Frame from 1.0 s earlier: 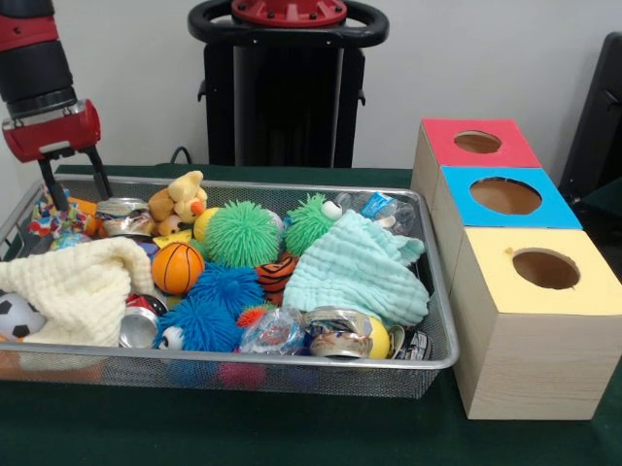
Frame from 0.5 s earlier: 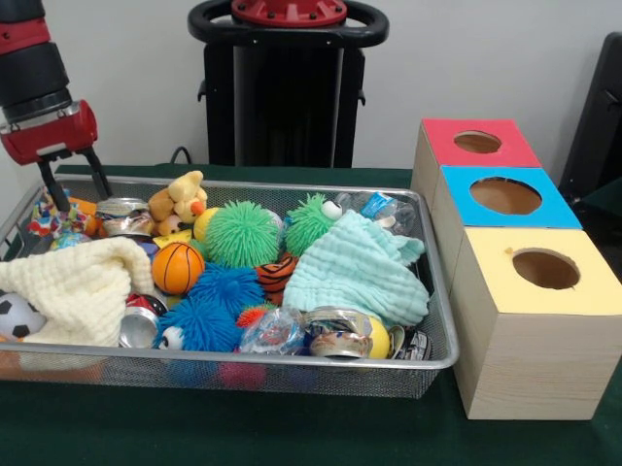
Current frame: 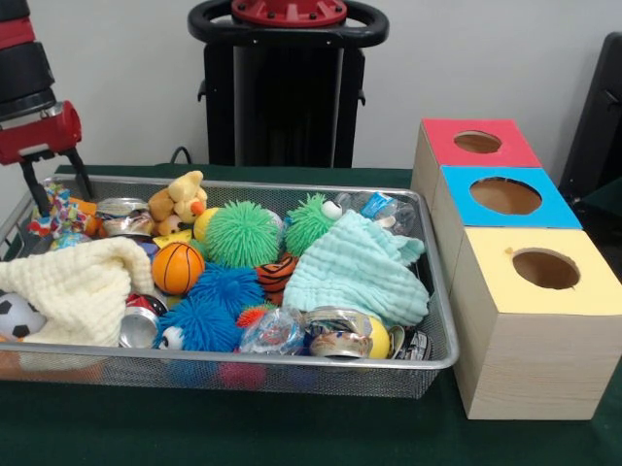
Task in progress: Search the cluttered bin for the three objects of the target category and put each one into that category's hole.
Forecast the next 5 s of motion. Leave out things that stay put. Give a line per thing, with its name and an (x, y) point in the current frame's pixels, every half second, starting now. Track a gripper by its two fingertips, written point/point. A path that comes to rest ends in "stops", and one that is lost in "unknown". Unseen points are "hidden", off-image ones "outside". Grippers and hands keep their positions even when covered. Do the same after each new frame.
gripper: (84, 203)/(52, 212) (68, 197)/(35, 205) (60, 195)/(25, 203) (59, 195)/(24, 203) (58, 190)/(22, 196) (69, 178)/(32, 183) (83, 181)/(46, 187) (97, 195)/(61, 202) (102, 202)/(69, 209) (106, 204)/(74, 213) (99, 200)/(66, 209)

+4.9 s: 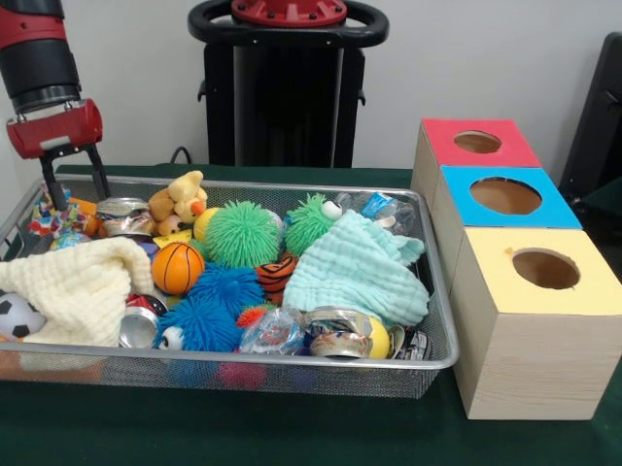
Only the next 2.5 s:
gripper: (100, 201)/(67, 210) (93, 195)/(59, 205) (87, 193)/(53, 204) (87, 197)/(53, 207) (86, 200)/(52, 209) (98, 199)/(63, 208)

